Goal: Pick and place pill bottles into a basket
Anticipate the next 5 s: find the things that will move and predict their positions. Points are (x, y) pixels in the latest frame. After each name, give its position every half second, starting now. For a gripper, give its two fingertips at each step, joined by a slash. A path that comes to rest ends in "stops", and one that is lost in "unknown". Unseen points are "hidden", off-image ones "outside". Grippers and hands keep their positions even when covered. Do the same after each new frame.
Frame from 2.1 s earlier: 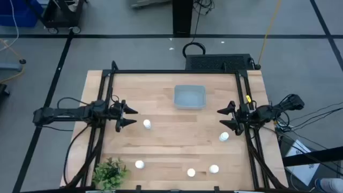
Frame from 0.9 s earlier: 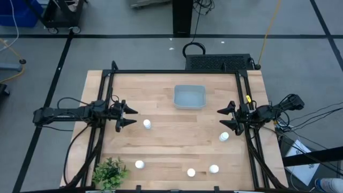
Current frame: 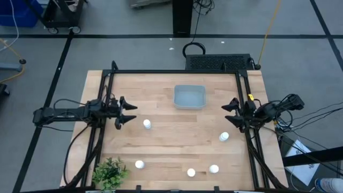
white pill bottle: (224, 137) (224, 137) (224, 137) (224, 137) (224, 137) (224, 137) hidden hidden hidden hidden (212, 123)
robot's left gripper: (138, 108)/(137, 116) (136, 104)/(133, 112) (135, 102)/(134, 109) stops
robot's right gripper: (225, 116)/(221, 108) (217, 111)/(217, 106) (216, 117)/(215, 109) (209, 120)/(211, 112) (217, 130)/(223, 123) (222, 133)/(229, 127) (222, 136)/(229, 130) (222, 138)/(230, 132) (222, 138)/(228, 133) (223, 138)/(227, 134) (214, 129)/(218, 125)

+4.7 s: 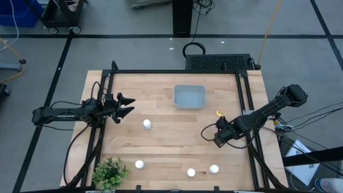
white pill bottle: hidden (212, 123) (200, 117) (216, 138) (235, 159) (221, 139) (205, 114) (202, 99) hidden hidden hidden
robot's right gripper: (221, 137)/(225, 133) (211, 125)/(215, 121) (202, 121)/(204, 116) (211, 137)/(209, 131) (242, 161)/(235, 156) (219, 139)/(216, 133) (208, 117)/(211, 112) (200, 99)/(204, 95) (197, 90)/(201, 87) (195, 91)/(199, 88) (198, 93)/(201, 90)

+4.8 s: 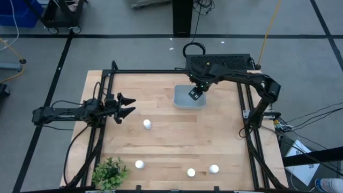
robot's left gripper: (136, 101)/(136, 108) (136, 101)/(136, 108) (136, 101)/(136, 108) (136, 101)/(136, 109) (136, 101)/(136, 109) (136, 101)/(136, 109) (136, 101)/(136, 108) (136, 101)/(135, 108) (138, 101)/(139, 109) (146, 106)/(149, 114) (142, 109)/(147, 118)
robot's right gripper: (197, 93)/(200, 90) (197, 95)/(200, 92) (195, 96)/(199, 93) (196, 96)/(199, 92) (197, 95)/(201, 91) (197, 92)/(203, 85) (194, 90)/(200, 82) (190, 112)/(192, 101) (198, 138)/(195, 125) (224, 158)/(215, 144) (235, 164)/(225, 150)

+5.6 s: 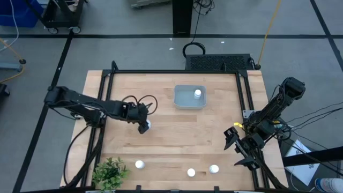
white pill bottle: (147, 124) (148, 122) (149, 121) (150, 121) (150, 121) (150, 121) (152, 122) (153, 122) (159, 120) (167, 106) (175, 91)
robot's left gripper: (142, 114)/(148, 123) (144, 115)/(149, 125) (143, 114)/(149, 123) (145, 114)/(150, 123) (147, 116)/(152, 125) (148, 117)/(152, 125) (150, 118)/(153, 124) (152, 119)/(155, 123) (158, 116)/(160, 121) (165, 106)/(167, 110) (171, 83)/(172, 87)

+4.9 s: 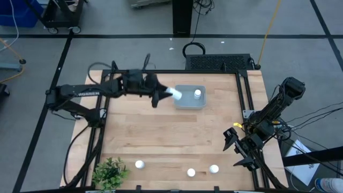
white pill bottle: (174, 93) (179, 80) (183, 92) (182, 93) (182, 94) stops
robot's left gripper: (171, 88)/(172, 93) (177, 75)/(179, 80) (182, 87)/(183, 92) (180, 90)/(181, 94) (182, 91)/(183, 96) (181, 93)/(182, 98) (182, 93)/(182, 99) (181, 90)/(182, 99) (182, 84)/(183, 94) (177, 84)/(177, 95) (159, 94)/(155, 106)
robot's right gripper: (234, 165)/(224, 151) (233, 166)/(223, 152) (232, 167)/(222, 153) (232, 167)/(222, 153) (231, 167)/(221, 154) (231, 168)/(221, 154) (231, 168)/(221, 154) (231, 168)/(221, 154) (228, 165)/(219, 151) (217, 154)/(213, 140) (215, 151)/(212, 137)

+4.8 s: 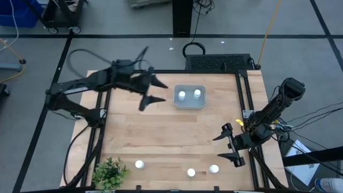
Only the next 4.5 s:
robot's left gripper: (167, 88)/(165, 100) (150, 104)/(146, 116) (147, 116)/(143, 128) stops
robot's right gripper: (218, 155)/(213, 140) (215, 151)/(212, 137) (210, 150)/(209, 136) (207, 147)/(208, 133) (202, 161)/(202, 146) (202, 162)/(204, 150) (210, 163)/(216, 155) (211, 173)/(218, 165) stops

